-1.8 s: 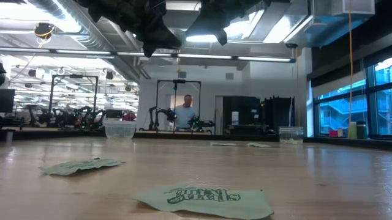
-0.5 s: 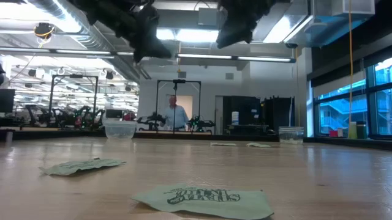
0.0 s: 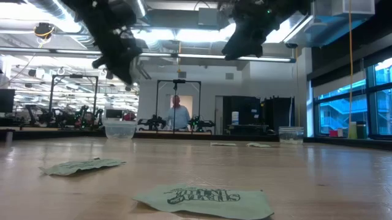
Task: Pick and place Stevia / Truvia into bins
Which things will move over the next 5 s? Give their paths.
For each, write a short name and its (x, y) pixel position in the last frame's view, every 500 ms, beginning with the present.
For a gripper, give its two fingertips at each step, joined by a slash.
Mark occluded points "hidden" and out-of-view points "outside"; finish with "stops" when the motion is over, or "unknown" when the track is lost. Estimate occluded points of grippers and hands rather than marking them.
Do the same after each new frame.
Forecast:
green Stevia packet: (134, 73) (124, 111) (119, 125) (121, 134) stops
green Stevia packet: (224, 144) (224, 144) (224, 144) (224, 144) (224, 144) (224, 144) (223, 144) (223, 144) (218, 145) (215, 147) (213, 147)
robot's left gripper: (129, 84)/(129, 84) (120, 114)/(120, 114) (117, 122)/(118, 122) (120, 116)/(123, 117) (154, 64)/(155, 62) (175, 73)/(176, 72) (185, 82)/(186, 80) (185, 82)/(186, 80) (186, 91)/(187, 90) (198, 126)/(198, 125) (203, 134)/(204, 133)
robot's right gripper: (222, 53)/(225, 59) (218, 51)/(221, 57) (217, 50)/(220, 56) (218, 51)/(221, 57) (226, 60)/(227, 64) (241, 90)/(243, 92) (226, 123)/(227, 125) (228, 143)/(228, 143) (227, 152)/(228, 152) (224, 153)/(224, 153) (223, 153)/(223, 153)

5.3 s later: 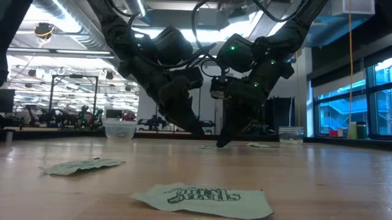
robot's left gripper: (203, 135)/(203, 135) (202, 148)/(202, 148) (197, 154)/(197, 154) (194, 156)/(194, 156) (194, 156)/(194, 156) (194, 156)/(194, 156) (194, 156)/(194, 156) (194, 155)/(194, 155) (196, 154)/(196, 154) stops
robot's right gripper: (223, 152)/(223, 152) (221, 151)/(221, 151) (218, 148)/(218, 148) (231, 149)/(226, 147) (224, 147)/(216, 140) (226, 151)/(219, 143) (229, 152)/(222, 145) (228, 151)/(220, 143) (215, 150)/(209, 142) (219, 152)/(214, 145) (221, 153)/(217, 145)

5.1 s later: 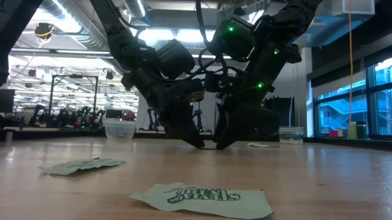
green Stevia packet: (210, 147) (206, 146) (206, 147) (206, 147) (207, 147) (207, 147) (204, 88) (198, 24) stops
robot's left gripper: (197, 153)/(197, 153) (197, 153)/(197, 153) (197, 153)/(197, 153) (197, 153)/(197, 153) (197, 153)/(197, 153) (198, 134)/(199, 132) (194, 78)/(195, 75) (189, 39)/(188, 39) (191, 32)/(190, 31) (195, 24)/(193, 23) (194, 24)/(194, 24)
robot's right gripper: (221, 153)/(217, 145) (208, 145)/(207, 137) (210, 146)/(208, 139) (213, 147)/(210, 139) (212, 146)/(209, 141) (214, 146)/(214, 145) (207, 98)/(207, 98) (206, 26)/(206, 27) (205, 25)/(205, 25) (208, 27)/(208, 28) (207, 27)/(207, 28)

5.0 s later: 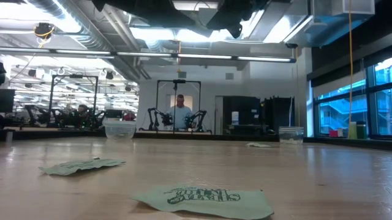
green Stevia packet: (199, 25) (194, 26) (165, 64) (136, 103) (123, 122) (121, 129) (121, 133) stops
robot's left gripper: (194, 24)/(194, 24) (187, 23)/(187, 23) (144, 75)/(144, 75) (128, 109)/(128, 109) (124, 117)/(124, 117) (121, 112)/(124, 114) (129, 87)/(133, 88) (162, 71)/(164, 68) (171, 85)/(174, 83) (181, 84)/(183, 81) (181, 84)/(183, 81)
robot's right gripper: (207, 27)/(207, 28) (216, 40)/(216, 47) (223, 48)/(223, 54) (220, 46)/(221, 53) (221, 46)/(221, 53) (221, 46)/(221, 53) (229, 51)/(227, 57) (256, 102)/(251, 104) (246, 123)/(250, 124) (253, 137)/(257, 137) (252, 153)/(257, 151)

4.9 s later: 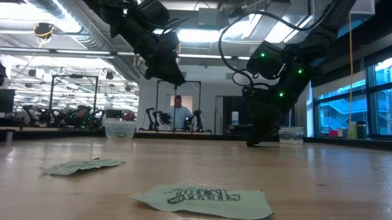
green Stevia packet: (258, 145) (257, 144) (232, 122) (202, 62) (193, 42) (189, 42) (186, 43) (163, 60) (129, 86) (123, 116) (119, 127)
robot's left gripper: (181, 84)/(183, 81) (181, 84)/(183, 81) (173, 84)/(176, 82) (173, 62)/(172, 61) (187, 39)/(187, 38) (187, 39)/(186, 39) (184, 42)/(184, 42) (157, 61)/(157, 61) (126, 87)/(126, 87) (118, 112)/(118, 112) (115, 123)/(115, 123)
robot's right gripper: (251, 152)/(256, 150) (254, 152)/(256, 151) (231, 128)/(232, 128) (196, 57)/(196, 60) (190, 38)/(191, 41) (189, 36)/(189, 39) (190, 36)/(190, 40) (201, 55)/(204, 60) stops

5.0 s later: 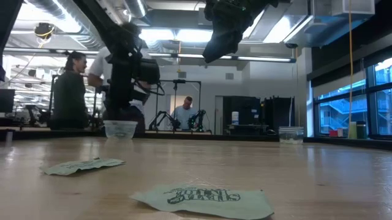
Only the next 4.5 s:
green Stevia packet: (205, 201) (205, 201) (205, 201) (205, 201) (205, 201) (205, 201) (208, 198) (214, 193) (228, 183) (225, 179)
robot's left gripper: (115, 123)/(115, 123) (117, 109)/(121, 112) (146, 73)/(148, 73) (152, 28)/(150, 25) (171, 14)/(171, 14) (162, 116)/(162, 116) (166, 183)/(166, 183) (175, 185)/(174, 185) (195, 176)/(195, 176) (196, 174)/(196, 174)
robot's right gripper: (204, 57)/(206, 62) (204, 56)/(206, 62) (205, 42)/(202, 51) (207, 25)/(205, 38) (262, 25)/(248, 44) outside/(255, 23) (299, 95)/(248, 100) (296, 185)/(240, 156) (286, 207)/(232, 164) (263, 199)/(224, 162)

